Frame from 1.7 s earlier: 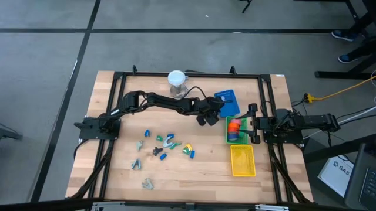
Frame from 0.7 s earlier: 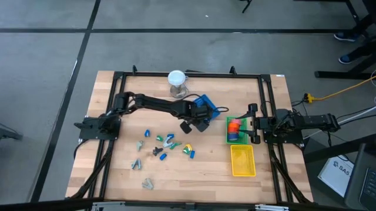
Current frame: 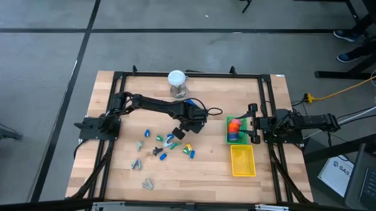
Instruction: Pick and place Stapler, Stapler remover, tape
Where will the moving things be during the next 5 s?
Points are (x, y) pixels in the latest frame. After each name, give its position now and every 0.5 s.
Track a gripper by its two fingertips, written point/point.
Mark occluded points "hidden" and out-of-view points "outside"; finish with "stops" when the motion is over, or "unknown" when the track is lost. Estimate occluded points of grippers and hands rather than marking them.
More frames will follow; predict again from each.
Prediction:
light gray staple remover: (167, 142) (167, 142) (167, 142) (167, 142) hidden hidden hidden hidden (174, 141) (183, 132) (189, 121)
robot's left gripper: (191, 125)/(189, 127) (191, 123)/(189, 127) (174, 134)/(173, 138) (166, 137)/(166, 141) (166, 134)/(167, 138) (166, 137)/(167, 140) (166, 139)/(166, 141) (168, 140)/(168, 141) (174, 137)/(174, 137) (184, 127)/(184, 127) (190, 121)/(190, 121)

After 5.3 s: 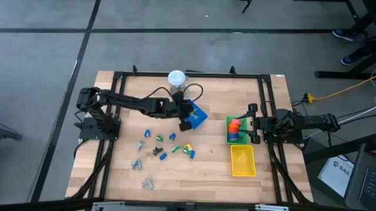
robot's left gripper: (193, 110)/(193, 110) (192, 106)/(192, 106) (190, 107)/(190, 107) (190, 104)/(190, 107) (193, 117)/(193, 120) (168, 142)/(169, 144) (139, 146)/(140, 147) (139, 150)/(139, 151) (137, 146)/(138, 147) (134, 142)/(137, 145) (136, 142)/(138, 144)

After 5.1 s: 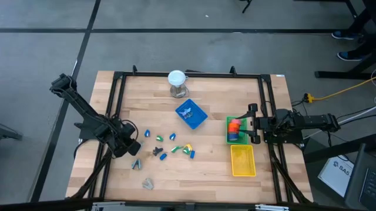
light gray staple remover: (139, 145) hidden (144, 145) (149, 143) (158, 136) (168, 126) (175, 120) (185, 116) (194, 112) (196, 112) (196, 115)
robot's left gripper: (136, 142)/(139, 145) (139, 145)/(140, 146) (144, 145)/(144, 145) (150, 144)/(150, 144) (157, 138)/(157, 138) (167, 128)/(167, 128) (172, 120)/(172, 121) (182, 118)/(183, 118) (194, 112)/(194, 112) stops

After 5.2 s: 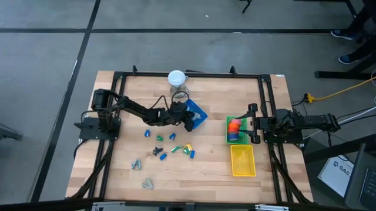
black staple remover: (157, 151) (157, 151) (157, 151) (157, 151) (157, 151) hidden (157, 151) (158, 151) (161, 152) (173, 149) (180, 142)
robot's left gripper: (193, 113)/(195, 114) (198, 114)/(199, 115) (198, 119)/(199, 121) (191, 130)/(191, 130) (174, 142)/(174, 143) (157, 142)/(160, 144) (155, 146)/(159, 148) (157, 148)/(159, 148) (158, 150)/(158, 150) (170, 149)/(170, 149) (180, 139)/(180, 139)

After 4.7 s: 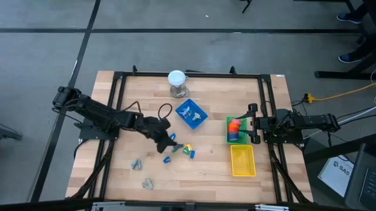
black staple remover: (178, 147) (182, 138) (186, 129) (189, 120) (194, 116) (193, 115) hidden hidden hidden hidden hidden
robot's left gripper: (176, 144)/(176, 144) (182, 135)/(182, 135) (185, 127)/(185, 127) (185, 118)/(185, 118) (190, 115)/(190, 115) (193, 112)/(193, 112) (190, 109)/(190, 109) (189, 106)/(190, 107) (194, 109)/(195, 111) (191, 130)/(191, 132) (170, 157)/(171, 158)

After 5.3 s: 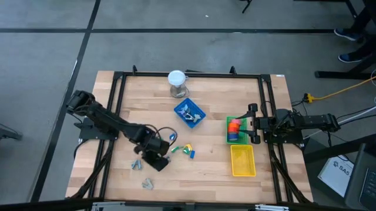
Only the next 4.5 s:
blue-gray staple remover: (136, 164) (136, 164) (136, 164) (136, 165) (135, 166) (137, 168) hidden hidden hidden (193, 128)
blue mini stapler: (167, 159) (167, 159) (167, 159) (167, 159) (167, 159) (167, 159) (167, 159) (169, 159) (172, 157) (175, 156)
robot's left gripper: (154, 166)/(155, 167) (131, 167)/(132, 168) (134, 163)/(136, 164) (133, 162)/(136, 164) (129, 166)/(132, 168) (132, 169)/(133, 169) (147, 168)/(147, 168) (161, 156)/(161, 156) (175, 143)/(175, 143) (188, 131)/(188, 131)

